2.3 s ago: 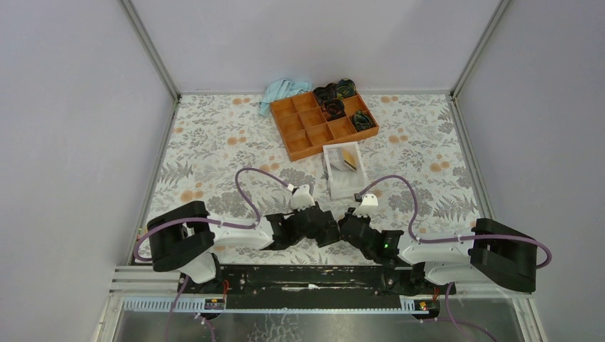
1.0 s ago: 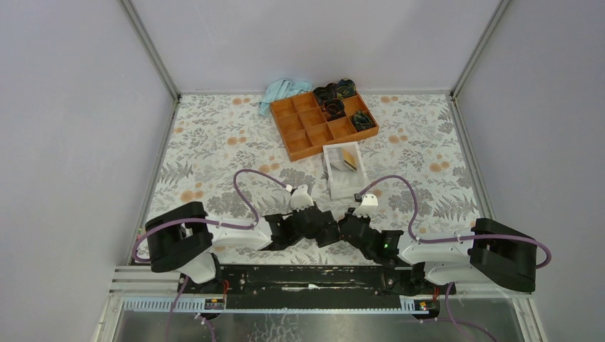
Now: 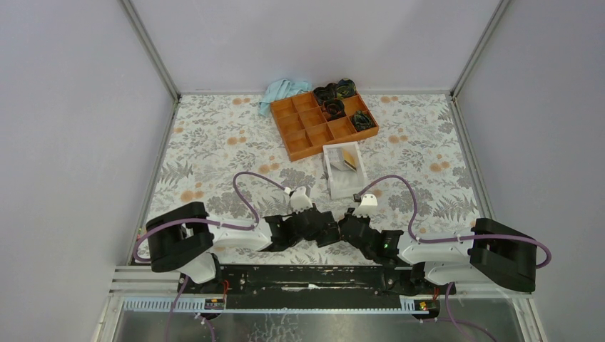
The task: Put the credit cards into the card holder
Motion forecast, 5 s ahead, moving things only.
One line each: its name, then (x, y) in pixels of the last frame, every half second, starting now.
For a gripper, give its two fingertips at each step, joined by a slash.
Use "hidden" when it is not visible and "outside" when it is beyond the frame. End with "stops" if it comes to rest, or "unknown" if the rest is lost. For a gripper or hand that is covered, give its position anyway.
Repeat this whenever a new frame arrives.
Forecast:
black card holder: (326, 229) (326, 229) (326, 229) (326, 229) (326, 229) (324, 227) (321, 224) (319, 223) stops
robot's right gripper: (340, 222)/(340, 222) (340, 222)/(340, 222) (337, 221)/(337, 221) (330, 223)/(330, 223) (329, 222)/(329, 222) (330, 218)/(330, 218) (327, 223)/(327, 223) (330, 218)/(330, 218) (327, 223)/(327, 223) (327, 219)/(327, 219) (328, 214)/(328, 214)

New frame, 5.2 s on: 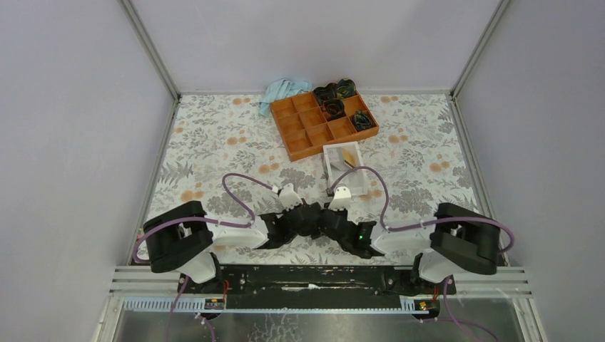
robot's left gripper: (319, 220)/(319, 220) (311, 220)/(321, 215) (311, 222)/(321, 218) (301, 215)/(315, 210) (287, 214)/(303, 210) (287, 215)/(302, 211) (284, 220)/(296, 216) (288, 218)/(299, 215) stops

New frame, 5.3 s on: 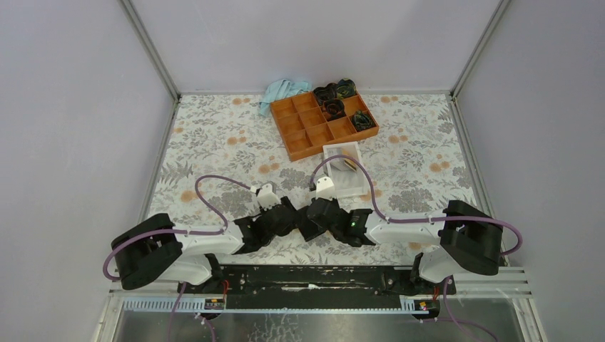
robot's right gripper: (320, 212)/(321, 212) (317, 213)/(317, 213) (314, 216)/(314, 216) stops

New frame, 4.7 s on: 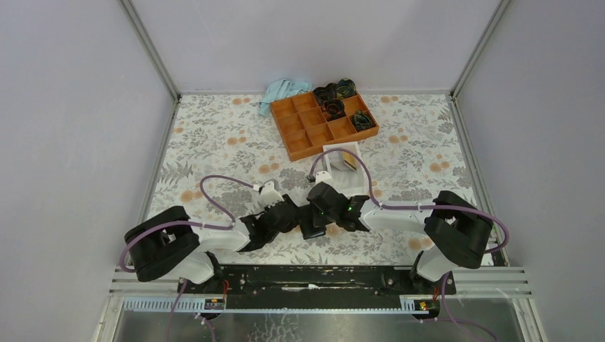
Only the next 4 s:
robot's left gripper: (298, 215)/(305, 212) (299, 215)/(305, 212) (302, 214)/(307, 211) (302, 213)/(309, 211) (299, 213)/(309, 209) (296, 216)/(307, 212) (292, 215)/(303, 211) (278, 212)/(298, 205) (267, 209)/(290, 202)
robot's right gripper: (312, 216)/(312, 216) (313, 216)/(313, 216) (311, 214)/(311, 214) (312, 213)/(312, 213) (311, 213)/(319, 211) (306, 206)/(314, 204) (311, 196)/(320, 193) (332, 204)/(356, 199) (356, 196)/(383, 195)

